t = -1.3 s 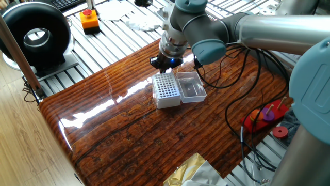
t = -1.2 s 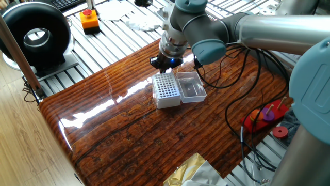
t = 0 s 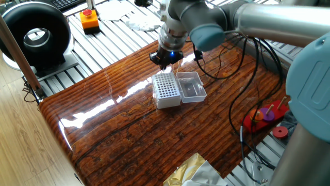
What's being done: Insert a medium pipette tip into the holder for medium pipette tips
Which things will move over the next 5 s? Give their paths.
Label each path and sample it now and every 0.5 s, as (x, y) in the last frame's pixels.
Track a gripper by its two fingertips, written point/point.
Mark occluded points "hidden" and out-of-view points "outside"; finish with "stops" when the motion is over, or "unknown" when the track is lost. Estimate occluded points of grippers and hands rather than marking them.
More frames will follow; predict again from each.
blue pipette tip: (163, 71) (162, 68) (161, 65) (160, 62) (159, 64) (159, 64) (161, 68) (164, 70) (167, 72) (169, 75) (173, 76)
gripper: (163, 68)/(164, 68) (161, 63)/(162, 63) (160, 57)/(160, 57) (158, 59)/(159, 59) (157, 61)/(158, 61) (158, 62)/(158, 62) (159, 66)/(160, 66) (162, 69)/(163, 69) (165, 71)/(166, 71) (168, 73)/(168, 73) (171, 76)/(171, 76)

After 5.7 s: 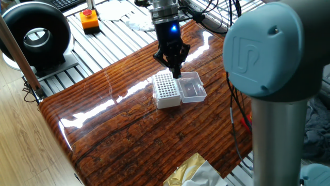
blue pipette tip: (179, 78) (182, 79) (183, 79) (187, 77) (186, 77) (185, 77) (183, 76) stops
gripper: (178, 77)/(178, 77) (180, 79)/(181, 78) (182, 79)/(182, 79) (185, 76)/(186, 76) (185, 76)/(186, 76) (183, 77)/(183, 77) (183, 77)/(183, 77) (184, 75)/(184, 75) stops

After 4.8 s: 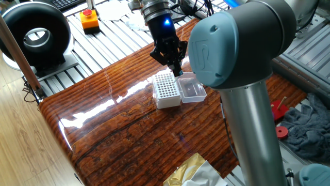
blue pipette tip: (181, 74) (184, 74) (185, 75) (185, 76) (185, 78) (184, 78) (184, 78) (181, 79) (178, 81) (176, 81) (174, 79)
gripper: (182, 74)/(182, 74) (183, 74)/(183, 74) (186, 74)/(186, 74) (186, 76)/(186, 76) (185, 77)/(185, 77) (185, 77)/(186, 77) (184, 78)/(184, 78) (179, 80)/(180, 80) (177, 80)/(177, 80) (175, 81)/(175, 81) (173, 80)/(173, 79)

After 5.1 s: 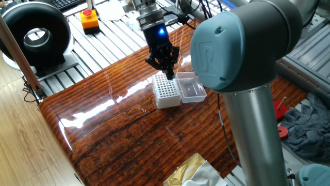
gripper: (172, 78)/(172, 78) (167, 74)/(167, 74) (166, 73)/(167, 73) (169, 72)/(169, 72) (171, 74)/(171, 74) (171, 75)/(171, 75) (170, 76)/(171, 76) (171, 76)/(171, 76) (172, 77)/(173, 77) (174, 78)/(174, 78) (175, 79)/(175, 79)

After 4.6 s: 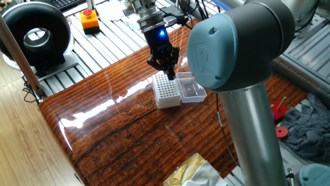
blue pipette tip: (175, 79) (174, 79) (173, 80) (172, 81) (170, 81) (169, 82) (168, 82) (166, 82) (163, 82) (160, 81) (160, 81)
white pipette tip holder with clear lid: (178, 89) (178, 90) (178, 90) (177, 90) (177, 90) (176, 90) (175, 90) (174, 89) (173, 88) (171, 87) (170, 87)
gripper: (174, 78)/(174, 78) (175, 79)/(175, 79) (173, 80)/(173, 80) (170, 80)/(170, 80) (169, 81)/(169, 81) (167, 82)/(168, 82) (166, 82)/(166, 82) (163, 83)/(163, 83) (159, 83)/(166, 79) (154, 81)/(161, 77) (152, 76)/(158, 73)

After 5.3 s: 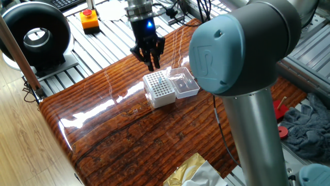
gripper: (152, 71)/(158, 67) (141, 55)/(142, 54) (125, 41)/(126, 41) (126, 29)/(126, 29) (137, 24)/(137, 24) (147, 21)/(147, 21) (155, 19)/(155, 18) (155, 23)/(155, 23) (153, 29)/(153, 29) (153, 35)/(153, 34) (150, 41)/(150, 41)

